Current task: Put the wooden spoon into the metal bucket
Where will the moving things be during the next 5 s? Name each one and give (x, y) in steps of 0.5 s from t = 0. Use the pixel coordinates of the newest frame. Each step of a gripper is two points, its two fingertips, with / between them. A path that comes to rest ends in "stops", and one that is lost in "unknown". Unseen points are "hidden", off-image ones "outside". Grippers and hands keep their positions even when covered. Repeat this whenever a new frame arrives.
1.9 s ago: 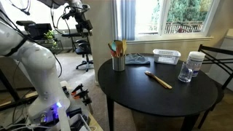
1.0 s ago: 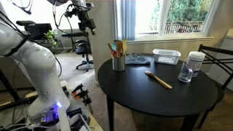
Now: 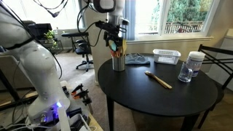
gripper: (116, 51)/(108, 47) (125, 57)/(117, 52) (135, 57)/(126, 52) (137, 57)/(128, 52) (137, 57)/(128, 52) (149, 50)/(139, 44) (152, 61)/(142, 54) (157, 64)/(146, 59) (159, 63)/(148, 59) (159, 63)/(148, 59) (158, 64)/(148, 61)

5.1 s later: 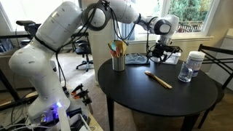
gripper: (158, 66)/(148, 63) (159, 72)/(150, 71) (164, 71)/(156, 74) (164, 70)/(157, 73) (163, 71)/(156, 74) (158, 74)/(152, 77) (157, 75)/(151, 77) (156, 74)/(150, 77) (157, 74)/(151, 77) (155, 75)/(150, 78) (154, 73)/(149, 77)

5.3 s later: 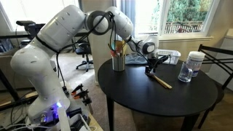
dark wooden spoon: (156, 79) (156, 79) (156, 79) (157, 79) (157, 79) (157, 79) (158, 77) (158, 76) (158, 68) (156, 62) (151, 59)
gripper: (154, 73)/(148, 77) (154, 73)/(148, 77) (155, 75)/(149, 79) (157, 75)/(150, 78) (156, 76)/(149, 79) (156, 77)/(151, 79) (154, 78)/(153, 79) (155, 77)/(153, 77) (156, 67)/(155, 68) (154, 60)/(152, 60) (150, 55)/(148, 56)

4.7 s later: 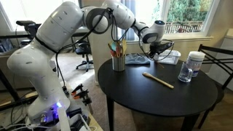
dark wooden spoon: (155, 60) (149, 58) (142, 56) (137, 49) (130, 44) (125, 44) (122, 47) (119, 50) (118, 51) stops
gripper: (152, 58)/(151, 58) (147, 55)/(146, 55) (142, 53)/(141, 53) (138, 48)/(136, 48) (129, 41)/(128, 41) (124, 38)/(122, 38) (119, 41)/(117, 41) (116, 43)/(115, 43) (119, 45)/(116, 45) (123, 46)/(117, 46) (123, 44)/(116, 45)

